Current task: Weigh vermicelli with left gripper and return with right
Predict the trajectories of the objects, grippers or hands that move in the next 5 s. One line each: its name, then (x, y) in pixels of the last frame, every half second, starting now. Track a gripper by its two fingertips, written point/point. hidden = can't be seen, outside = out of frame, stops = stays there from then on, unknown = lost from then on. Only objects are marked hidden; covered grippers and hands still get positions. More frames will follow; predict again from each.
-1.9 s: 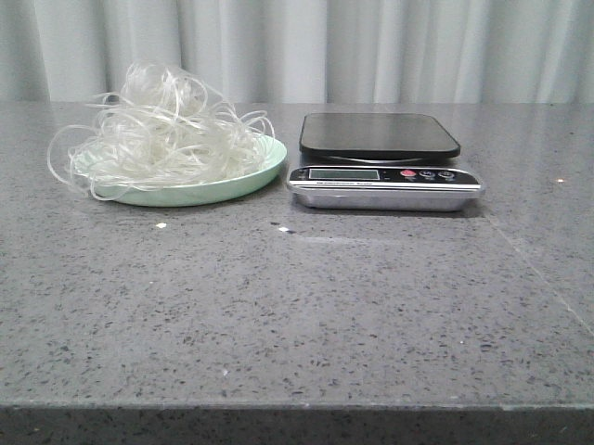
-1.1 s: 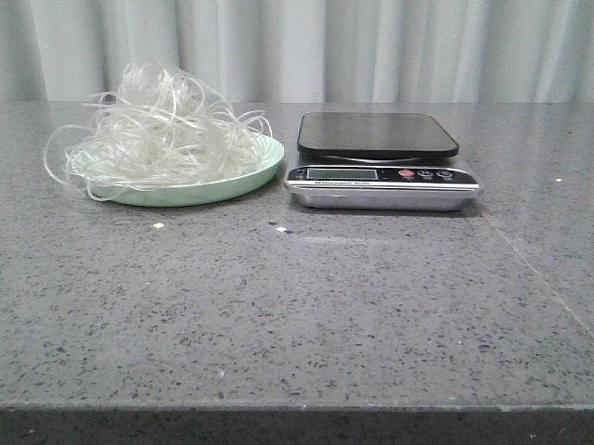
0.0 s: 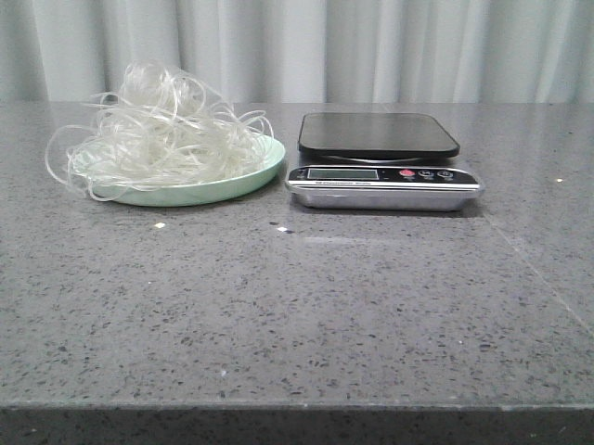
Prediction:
white vermicelli bundle: (167, 137) (167, 137) (167, 137) (187, 112) (208, 86) (264, 89) (329, 98) (381, 105) stops
left gripper: outside outside (102, 35)/(185, 42) (139, 35)/(200, 42) (176, 35)/(214, 43) outside outside outside outside outside outside

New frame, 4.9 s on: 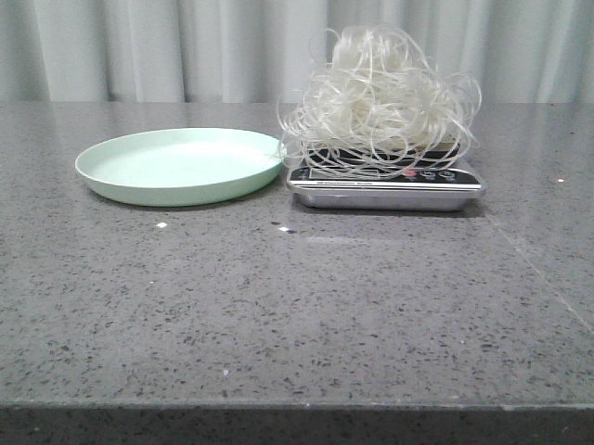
white vermicelli bundle: (381, 105) (381, 105) (381, 105) (381, 105) (381, 105) (381, 105) (382, 111) (385, 110) (277, 93) (206, 98) (185, 125)
right gripper: outside outside outside outside outside outside (334, 99)/(399, 89) (353, 85)/(393, 80) (269, 47)/(298, 50) outside outside

